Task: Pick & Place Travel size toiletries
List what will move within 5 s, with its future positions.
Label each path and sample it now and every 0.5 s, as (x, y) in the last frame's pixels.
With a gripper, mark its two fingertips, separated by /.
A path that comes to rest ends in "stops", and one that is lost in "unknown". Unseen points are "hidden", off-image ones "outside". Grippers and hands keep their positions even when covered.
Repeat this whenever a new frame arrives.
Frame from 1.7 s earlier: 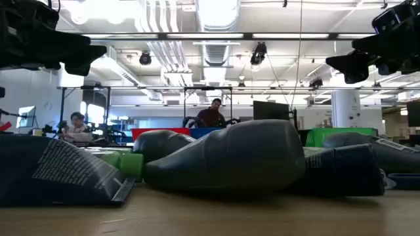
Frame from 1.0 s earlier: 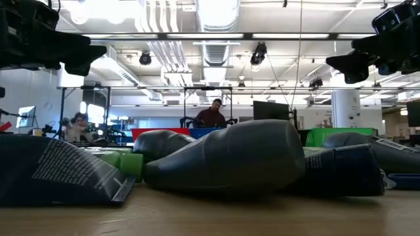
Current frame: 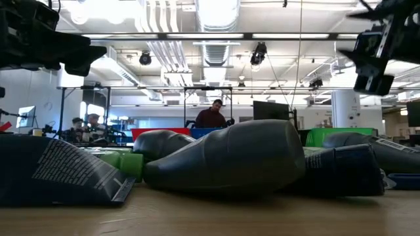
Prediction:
small blue plastic toiletry item: (408, 182) (408, 182) (408, 182) (408, 182) (408, 182) hidden (337, 77) hidden hidden hidden hidden
robot's right gripper: (347, 14)/(338, 46) outside outside outside/(395, 157) outside outside (330, 84)/(333, 85) (320, 127)/(326, 128) (299, 98)/(316, 106) (351, 121)/(368, 129) (366, 174)/(390, 172)

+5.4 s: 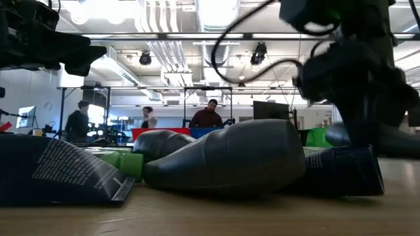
gray bottle with barcode: (375, 140) (375, 136) (374, 142) (372, 148) (371, 155) (368, 154) (336, 125) (297, 88) (258, 51) (250, 36) (251, 35)
robot's left gripper: (105, 55)/(90, 48) (105, 55)/(90, 48) (105, 55)/(90, 48) (105, 54)/(90, 47) (105, 54)/(90, 47) (105, 54)/(90, 47) (110, 41)/(102, 18) (111, 53)/(107, 27) (143, 40)/(133, 15) (199, 30)/(184, 29) (231, 36)/(216, 33)
robot's right gripper: (362, 154)/(377, 157) (359, 151)/(375, 153) (354, 153)/(370, 156) (346, 133)/(371, 143) (356, 158)/(392, 163) (376, 176)/(392, 174) (336, 87)/(347, 102) (288, 64)/(295, 80) (255, 45)/(259, 64) (250, 30)/(254, 52) (252, 30)/(254, 52)

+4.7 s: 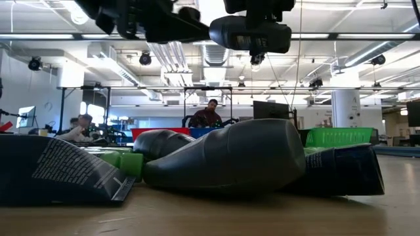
gray bottle with barcode: (250, 35) (251, 35) (247, 38) (243, 39) (219, 71) (185, 76) hidden hidden hidden hidden hidden
robot's left gripper: (215, 35)/(201, 34) (236, 31)/(220, 29) (240, 32)/(224, 29) (237, 33)/(223, 32) (219, 67)/(206, 67) (182, 84)/(181, 87) (149, 97)/(158, 97) (161, 119)/(172, 126) (192, 74)/(200, 71) (203, 113)/(204, 111) (209, 136)/(210, 136)
robot's right gripper: (250, 29)/(254, 52) (253, 34)/(255, 55) (248, 39)/(250, 59) (240, 43)/(244, 61) (245, 37)/(253, 59) (283, 23)/(303, 33) (290, 51)/(314, 56) (292, 56)/(317, 61) stops

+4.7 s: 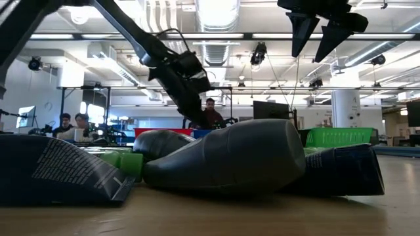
robot's left gripper: (207, 127)/(207, 127) (211, 135)/(211, 136) (209, 144)/(207, 143) (216, 120)/(213, 119) (197, 63)/(193, 55) (159, 36)/(151, 24) (100, 70)/(80, 58) (149, 69)/(139, 56) (140, 70)/(135, 45) (90, 68)/(64, 36) (146, 102)/(121, 99)
robot's right gripper: (295, 57)/(317, 62) (296, 57)/(318, 62) (297, 58)/(317, 62) (296, 58)/(320, 63) (286, 48)/(308, 63) (257, 20)/(281, 58) (274, 46)/(298, 83) (290, 42)/(301, 81) (293, 35)/(290, 72) (301, 32)/(287, 69) (299, 39)/(291, 75)

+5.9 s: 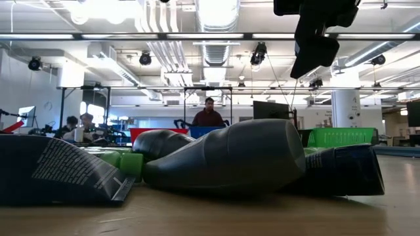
gray travel bottle: (171, 147) (172, 147) (174, 147) (176, 146) (181, 139) (181, 130) (179, 103) (173, 70) (165, 71) (169, 85) (169, 99)
navy blue tube: (327, 172) (331, 172) (336, 173) (341, 173) (345, 174) stops
robot's left gripper: outside (177, 85)/(151, 80) (172, 146)/(136, 149) (184, 172)/(151, 179) (184, 171)/(159, 177) (171, 156)/(145, 159) (168, 121)/(145, 121) (161, 77)/(150, 72) (147, 74)/(157, 72) (157, 100)/(169, 99) (144, 106)/(145, 110)
robot's right gripper: (297, 40)/(294, 77) (303, 50)/(299, 85) (308, 55)/(304, 88) (310, 57)/(306, 89) (310, 58)/(306, 90) (309, 57)/(308, 90) (305, 56)/(309, 90) (304, 54)/(309, 89) (297, 56)/(308, 90) (271, 35)/(287, 77) (269, 31)/(286, 74)

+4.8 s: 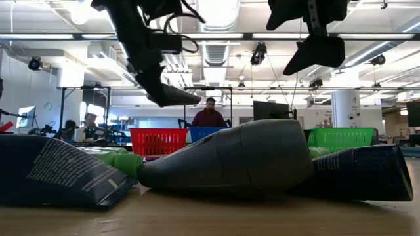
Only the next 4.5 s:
gray travel bottle: (172, 96) (165, 104) (158, 117) (164, 129) (160, 141) stops
robot's left gripper: (161, 102)/(162, 104) (154, 110)/(164, 106) (150, 125)/(165, 119) (159, 122)/(176, 113) (166, 91)/(170, 74) (128, 81)/(122, 59) (107, 67)/(105, 45) (102, 44)/(101, 19) (98, 44)/(97, 19) (105, 49)/(95, 22)
robot's right gripper: (270, 30)/(286, 74) (269, 31)/(286, 74) (272, 33)/(285, 74) (271, 36)/(282, 75) (292, 57)/(289, 92) (283, 110)/(243, 106) (278, 154)/(235, 143) (264, 151)/(231, 144) (272, 170)/(239, 161) (256, 138)/(239, 138)

